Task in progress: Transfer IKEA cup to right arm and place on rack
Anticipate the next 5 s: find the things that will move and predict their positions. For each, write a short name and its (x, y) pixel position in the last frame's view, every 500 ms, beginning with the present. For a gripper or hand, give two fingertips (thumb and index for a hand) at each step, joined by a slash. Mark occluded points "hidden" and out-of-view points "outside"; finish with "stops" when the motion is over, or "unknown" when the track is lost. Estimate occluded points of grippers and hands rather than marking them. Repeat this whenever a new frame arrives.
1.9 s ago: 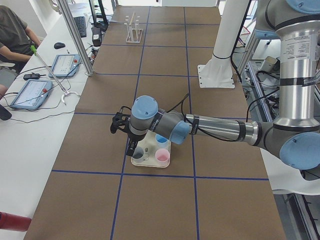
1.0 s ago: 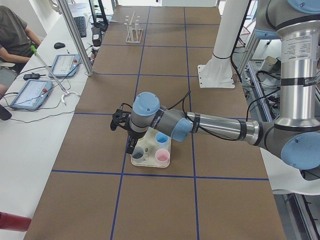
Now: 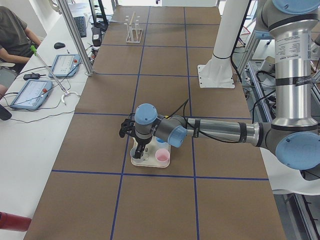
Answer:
pink cup: (162, 157) (162, 157) (162, 157) (162, 157) (162, 157) (156, 147) (147, 135) (138, 113) (132, 91) hidden hidden
robot's left gripper: (139, 155)/(145, 140) (148, 164)/(153, 149) (155, 169)/(159, 154) (159, 170)/(163, 156) (161, 165)/(162, 163) (159, 157)/(159, 157) (149, 148)/(149, 148) (135, 119)/(135, 119) (134, 84)/(134, 83) (141, 60)/(141, 60) (143, 46)/(143, 45)
robot's right gripper: (158, 5)/(160, 1) (158, 5)/(160, 2) (158, 5)/(160, 2) (159, 5)/(161, 2) (160, 5)/(161, 2) (159, 5)/(160, 2) (158, 6)/(159, 3) (156, 13)/(157, 11) (150, 24)/(152, 23) (147, 35)/(153, 36) (143, 35)/(153, 40)

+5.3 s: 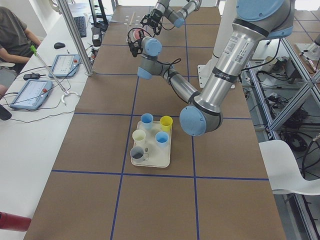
pink cup: (139, 34) (142, 32) (145, 29) (146, 28) (147, 28) (148, 28) (148, 28) (147, 27) (146, 26) (143, 25) (140, 23)
robot's left gripper: (142, 40)/(142, 40) (144, 36)/(144, 35) (147, 34)/(147, 34) (149, 33)/(148, 33) (150, 34)/(150, 33) (150, 34)/(150, 33) (150, 34)/(150, 33) (152, 39)/(148, 29) (151, 40)/(147, 29) (148, 43)/(145, 30) (148, 43)/(145, 30)
robot's right gripper: (142, 32)/(152, 39) (141, 27)/(151, 35) (141, 27)/(151, 35) (141, 27)/(151, 36) (141, 27)/(151, 35) (141, 27)/(151, 35) (142, 28)/(150, 34) (142, 28)/(150, 34) (142, 26)/(147, 32) (139, 22)/(141, 25) (137, 19)/(138, 18)

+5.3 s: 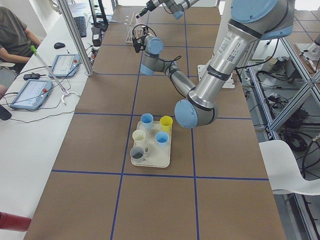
robot's left gripper: (148, 43)/(145, 31) (148, 43)/(144, 31) (148, 43)/(144, 31) (148, 43)/(145, 31) (148, 43)/(145, 31) (146, 46)/(143, 33) (138, 69)/(139, 56) (122, 97)/(128, 86) (113, 136)/(122, 127) (122, 165)/(129, 153) (129, 167)/(134, 154)
robot's right gripper: (137, 18)/(138, 16) (137, 17)/(138, 14) (137, 18)/(138, 15) (136, 19)/(137, 16) (136, 20)/(137, 17) (136, 21)/(138, 17) (144, 21)/(144, 18) (152, 19)/(152, 17) (155, 18)/(155, 16) stops

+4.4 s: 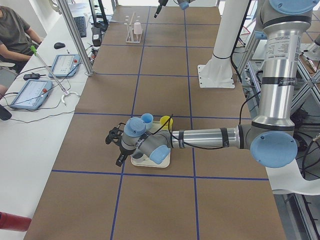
grey cup: (138, 155) (138, 155) (138, 155) (138, 155) hidden hidden (130, 108) (137, 70) (146, 42) (151, 29) (151, 24)
robot's left gripper: (120, 163)/(128, 151) (128, 168)/(133, 155) (134, 164)/(138, 152) (137, 164)/(140, 155) (138, 160)/(138, 160) (133, 145)/(133, 145) (127, 112)/(127, 111) (138, 71)/(138, 71) (148, 41)/(148, 41) (154, 33)/(154, 33) (155, 29)/(155, 29)
robot's right gripper: (156, 18)/(156, 16) (155, 18)/(156, 16) (156, 18)/(156, 16) (156, 18)/(156, 16) (156, 18)/(156, 16) (155, 19)/(156, 18) (153, 20)/(154, 20) (150, 21)/(152, 23) (148, 19)/(152, 26) (148, 16)/(154, 25) (145, 15)/(154, 25)

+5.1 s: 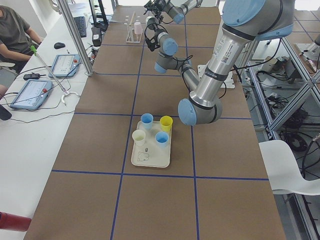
grey cup: (151, 23) (151, 22) (151, 20) (151, 21) (150, 20) (145, 19) (140, 13) (138, 12) (138, 14) (138, 16) (139, 18)
black computer mouse: (59, 46) (59, 46) (59, 46) (59, 46) (59, 46) (59, 46) (59, 46) (59, 46) (59, 45) (55, 44) (52, 43)
hand on the left: outside outside outside outside outside outside outside outside (39, 36)/(43, 38) (45, 38)/(49, 40) (49, 40)/(54, 42)
robot's left gripper: (155, 28)/(155, 28) (155, 27)/(155, 27) (154, 27)/(154, 26) (155, 28)/(154, 26) (156, 34)/(151, 23) (152, 42)/(149, 29) (151, 45)/(148, 32) stops
robot's right gripper: (145, 15)/(154, 25) (146, 17)/(154, 27) (146, 17)/(155, 27) (147, 19)/(153, 26) (145, 18)/(151, 25) (143, 15)/(145, 19) (137, 7)/(139, 8) (135, 5)/(137, 4) (136, 11)/(137, 9) (137, 14)/(138, 12) (137, 15)/(138, 13)

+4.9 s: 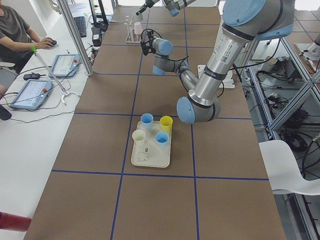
robot's left gripper: (151, 47)/(148, 34) (151, 47)/(148, 34) (151, 46)/(148, 33) (151, 46)/(148, 33) (149, 48)/(146, 35) (149, 49)/(146, 36) (147, 55)/(146, 41) stops
robot's right gripper: (137, 15)/(138, 13) (138, 16)/(139, 14) (138, 17)/(139, 15) (139, 19)/(140, 16) (139, 19)/(140, 16) (140, 19)/(141, 16) (141, 19)/(142, 16) (143, 19)/(143, 16) (144, 20)/(145, 17) (144, 22)/(145, 19) (144, 24)/(144, 20)

